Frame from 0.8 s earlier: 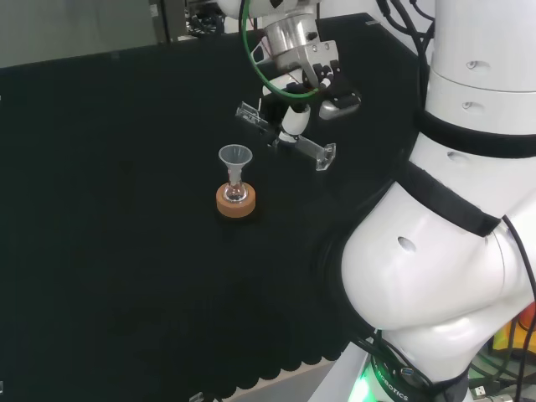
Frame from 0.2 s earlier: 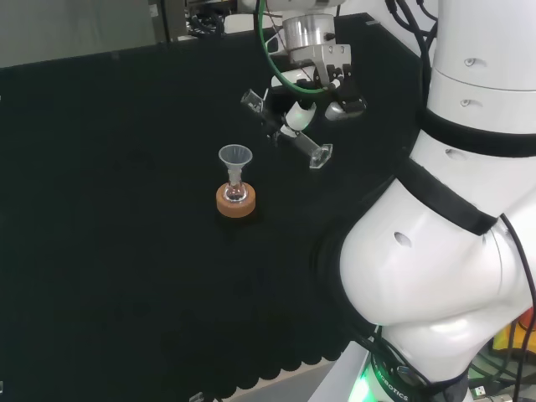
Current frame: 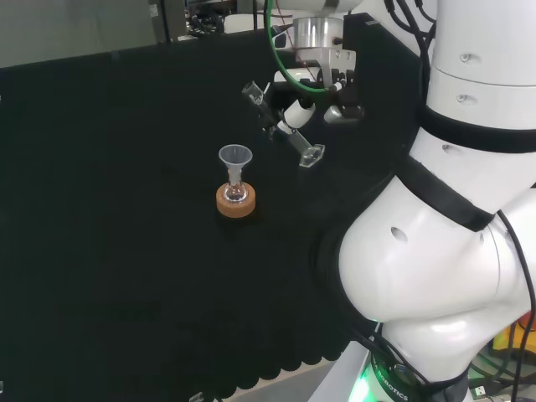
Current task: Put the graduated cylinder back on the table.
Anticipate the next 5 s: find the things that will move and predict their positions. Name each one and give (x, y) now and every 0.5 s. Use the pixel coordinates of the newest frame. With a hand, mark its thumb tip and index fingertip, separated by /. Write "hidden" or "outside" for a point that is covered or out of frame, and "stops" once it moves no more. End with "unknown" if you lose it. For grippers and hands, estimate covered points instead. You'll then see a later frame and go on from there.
clear glass graduated cylinder: (282, 123) (273, 114) (272, 114) (271, 115) (270, 115) (270, 114) stops
white and black robot hand: (272, 133)/(265, 118) (263, 123)/(257, 108) (261, 122)/(257, 108) (260, 121)/(258, 108) (259, 121)/(258, 108) (259, 120)/(257, 108) (260, 120)/(256, 107) (261, 119)/(257, 105) (263, 116)/(262, 91) (271, 103)/(272, 69) (282, 84)/(285, 45)

